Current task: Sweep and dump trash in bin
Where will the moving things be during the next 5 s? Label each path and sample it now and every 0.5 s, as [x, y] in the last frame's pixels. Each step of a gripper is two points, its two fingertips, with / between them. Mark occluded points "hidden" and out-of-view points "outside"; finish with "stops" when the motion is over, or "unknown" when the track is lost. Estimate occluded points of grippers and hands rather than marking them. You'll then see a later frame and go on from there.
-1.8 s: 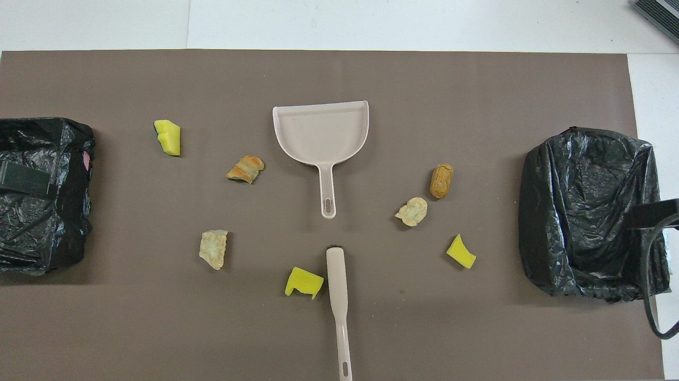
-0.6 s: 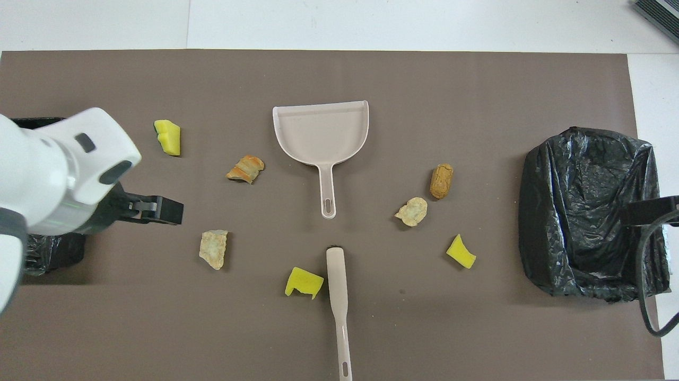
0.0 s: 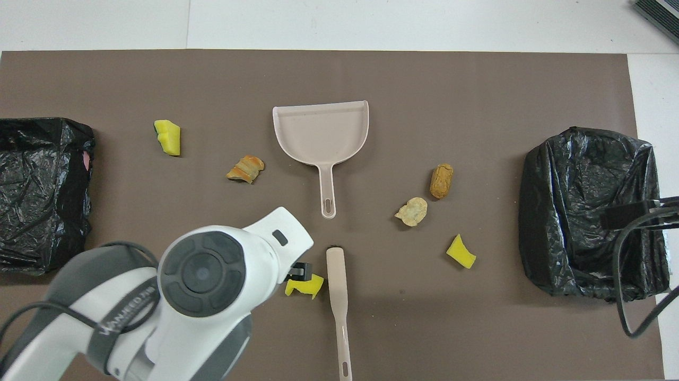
beige dustpan: [321, 142] [321, 142] [321, 142] [321, 142] [321, 142] [321, 142] [324, 141] [340, 137] [346, 155] [336, 189] [327, 208]
beige hand brush: [339, 309] [339, 309] [339, 309] [338, 308] [335, 306] [302, 292] [220, 255] [173, 241] [128, 207] [127, 168] [163, 163]
yellow sponge piece with green backing: [168, 138] [168, 138] [168, 138] [168, 138] [168, 138] [168, 138] [168, 138] [168, 138] [168, 138] [168, 138] [189, 147]
notched yellow sponge piece: [304, 283] [304, 283] [304, 283] [304, 283] [304, 282] [301, 282] hidden [235, 255] stops
robot's left gripper: [325, 288]/[280, 285] [361, 329]/[320, 326] [353, 337]/[331, 337] [352, 341]/[339, 342] [339, 335]/[327, 335] [282, 311]/[271, 313] [232, 281]/[221, 283] [184, 268]/[172, 272] [122, 244]/[109, 246] [130, 185]/[119, 184] [157, 185]/[146, 182]
robot's right gripper: [671, 217]/[606, 221] [632, 202]/[573, 206] [518, 162]/[466, 162] [418, 154]/[372, 153] [359, 164]/[319, 163] [345, 184]/[308, 186] [335, 191]/[322, 191] [362, 183]/[349, 184] [402, 191]/[392, 201] [386, 219]/[380, 231] [386, 227]/[381, 239]

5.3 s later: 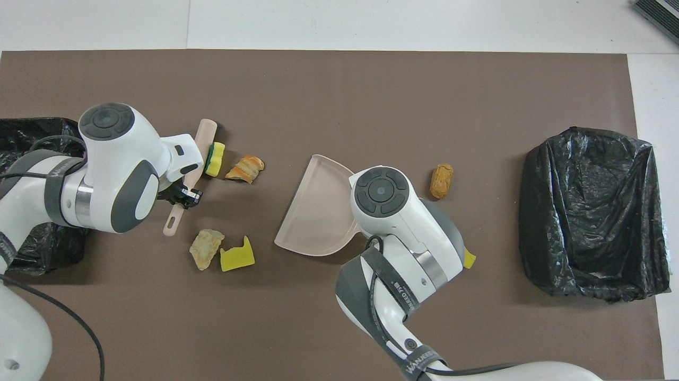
beige dustpan: [329, 210] [333, 212] [333, 214] [331, 216] [330, 222] [330, 230] [333, 230] stops
beige hand brush: [192, 175] [251, 210] [276, 240] [260, 270] [219, 291] [171, 298] [199, 292] [244, 277] [276, 271] [299, 277] [234, 231]
yellow sponge piece with green backing: [215, 159] [284, 189] [323, 199] [313, 205] [304, 228] [304, 258] [306, 258] [313, 259] [331, 251] [353, 235] [352, 240]
orange-striped croissant piece: [246, 169] [292, 173] [308, 183] [296, 192] [281, 198] [274, 203] [274, 203] [276, 198] [283, 194] [291, 192] [291, 192]
pale flat bread chunk: [207, 249] [207, 249] hidden hidden hidden [207, 249] [218, 244] [252, 230] [289, 219] [323, 216] [326, 216]
notched yellow sponge piece: [238, 255] [238, 255] [238, 255] hidden hidden [238, 255] [244, 256] [269, 253] [300, 252] [329, 255] [325, 253]
robot's left gripper: [188, 204]/[177, 201] [253, 240]/[243, 237] [272, 267]/[261, 264] [251, 309]/[239, 306] [211, 328]/[197, 330] [182, 318]/[170, 324] [224, 316]/[213, 321] [284, 286]/[274, 290] [325, 292]/[313, 295] [306, 301]/[294, 303] [241, 259]/[229, 260]
robot's right gripper: [387, 228]/[382, 240] [394, 229]/[388, 241] [394, 234]/[389, 246] [393, 233]/[388, 245] [386, 226]/[384, 239] [389, 228]/[388, 241] [393, 233]/[391, 246] [393, 234]/[391, 247] [393, 234]/[391, 247] [394, 234]/[392, 247] [397, 241]/[393, 253]

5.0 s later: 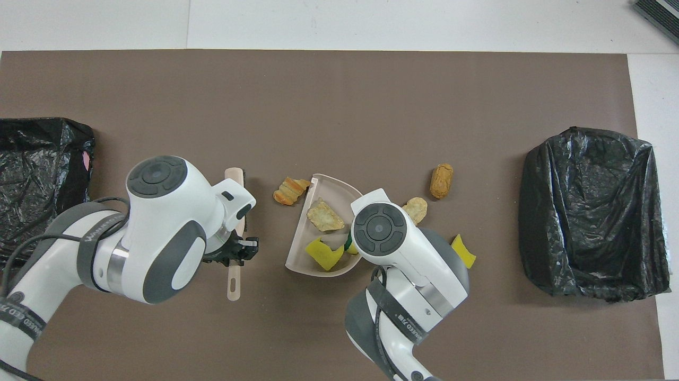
beige dustpan: [336, 229] [336, 228] [336, 228] [336, 228] [339, 226] [378, 206] [529, 155] [595, 165] [645, 205] [663, 221] [665, 218]
beige hand brush: [234, 231] [239, 222] [285, 257] [295, 271] [281, 276] [263, 304] [301, 352] [304, 353] [310, 353] [312, 352] [317, 350]
yellow sponge piece with green backing: [352, 240] [352, 239] [353, 239] [354, 239] [357, 237] [397, 218] [549, 178] [613, 191] [664, 236] [678, 253] [677, 239]
orange-striped croissant piece: [291, 192] [291, 192] [309, 198] [317, 201] [320, 198] [359, 179] [509, 122] [579, 132] [635, 172] [653, 190] [624, 172]
pale flat bread chunk: [326, 216] [326, 214] [332, 219] [335, 223] [337, 222] [375, 202] [524, 154] [591, 165] [649, 205] [665, 222] [658, 214]
notched yellow sponge piece: [325, 253] [324, 251] [329, 252] [331, 253] [330, 250] [364, 230] [499, 182] [562, 189] [615, 225] [630, 238] [634, 234]
robot's left gripper: [241, 259]/[229, 260] [236, 250]/[226, 248] [289, 293]/[279, 288] [293, 298]/[283, 293] [260, 316]/[248, 312] [266, 356]/[253, 356] outside outside outside outside outside
robot's right gripper: [397, 241]/[393, 253] [396, 242]/[391, 255] [396, 243]/[391, 255] [396, 243]/[391, 255] [399, 240]/[394, 253] [459, 220]/[452, 233] [609, 203]/[597, 215] outside outside outside outside

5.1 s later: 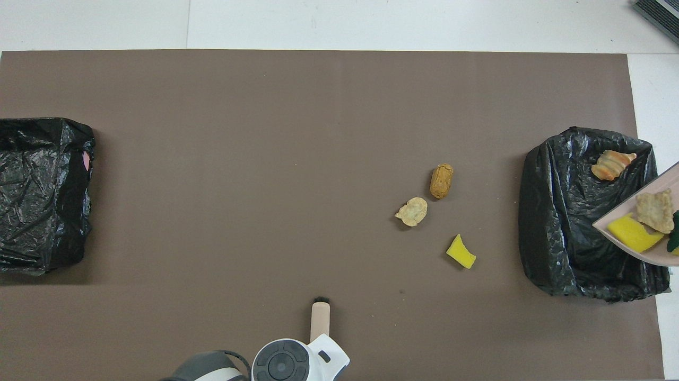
beige dustpan: [665, 217] [667, 211] [665, 222] [664, 228] [649, 219] [555, 182] [381, 165] [323, 162] [318, 163] stops
yellow sponge piece with green backing: [677, 233] [655, 179] [637, 170] [635, 169] [635, 169] hidden [635, 169] stops
pale flat bread chunk: [655, 211] [621, 193] [609, 204] [612, 209] [615, 213] hidden [615, 213] stops
notched yellow sponge piece: [635, 233] [632, 213] [608, 230] [604, 248] [604, 261] stops
robot's left gripper: outside [291, 282]/[249, 280] [223, 185]/[177, 186] [124, 157]/[67, 158] [86, 190]/[20, 188] [70, 200]/[4, 200] [61, 200]/outside [61, 200]/outside [61, 199]/outside [60, 195]/outside [73, 188]/[9, 186]
robot's right gripper: outside outside outside outside outside [546, 248]/[529, 255] [388, 228]/[373, 228] [323, 215]/[309, 214] [320, 218]/[307, 217] [325, 219]/[302, 217] [360, 236]/[316, 234]

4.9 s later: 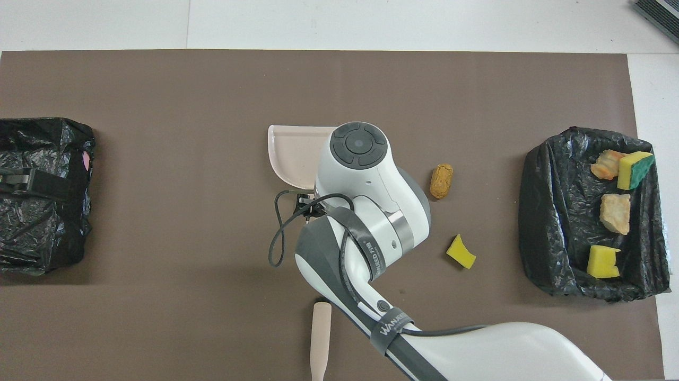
beige dustpan: [316, 165] [316, 165] [316, 165] [316, 165] [316, 165] [316, 162] [316, 158] [295, 163] [303, 184] [315, 201] [319, 208]
beige hand brush: [319, 349] [319, 349] [319, 349] [319, 349] [319, 349] [352, 348] [398, 346] [478, 296] [480, 239] [469, 229] [443, 240]
small brown oval bread roll: [441, 181] [441, 181] [441, 181] [441, 181] [441, 181] [441, 181] [441, 181] [441, 181] [441, 181] [438, 181] [420, 185]
robot's left gripper: [64, 195]/outside [161, 177]/[106, 168] [265, 182]/[222, 173] [324, 203]/[284, 195] [331, 208]/[293, 201] [319, 205]/[300, 201] [310, 198]/[297, 195] [254, 192]/[245, 181] [258, 206]/[253, 194] [272, 219]/[268, 206] [275, 224]/[272, 211]
robot's right gripper: [352, 221]/[311, 217] [346, 314]/[300, 315] outside outside outside outside outside [495, 335]/[482, 335] [500, 269]/[487, 271] [490, 256]/[479, 259] [436, 277]/[426, 277]

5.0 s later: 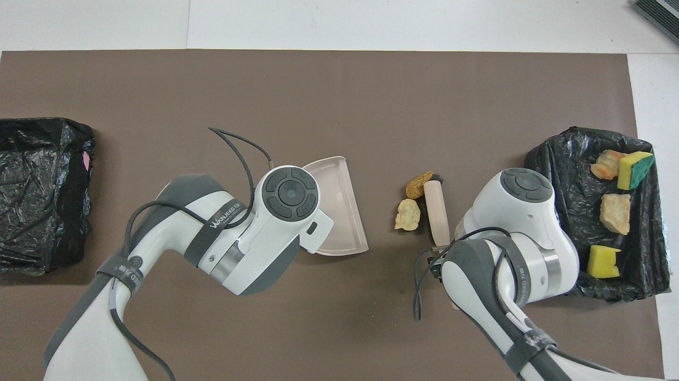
beige hand brush: [443, 240] [362, 257] [396, 243] [484, 275] [439, 270] [376, 258] [375, 244] [400, 227] [390, 239] [378, 259] [433, 216]
small brown oval bread roll: [420, 185] [354, 182] [353, 181] [353, 181] [353, 181] [351, 180] [350, 180] [349, 180] [352, 185] [358, 191] [359, 189]
pale pastry piece with orange side: [407, 215] [347, 222] [330, 228] [328, 230] [328, 230] [324, 228] [320, 226] [320, 226] hidden hidden [317, 232]
small yellow sponge wedge: hidden hidden hidden [448, 248] [419, 237] [356, 219] [325, 209] [326, 207] [324, 210] [323, 214] [331, 214]
robot's right gripper: [436, 277]/[426, 277] [360, 294]/[350, 293] [409, 283]/[397, 282] [488, 313]/[476, 311] [454, 312]/[443, 311] [372, 288]/[361, 286] [368, 286]/[357, 286] [423, 253]/[413, 258] [398, 271]/[388, 275] [390, 302]/[380, 306] [447, 248]/[437, 252]

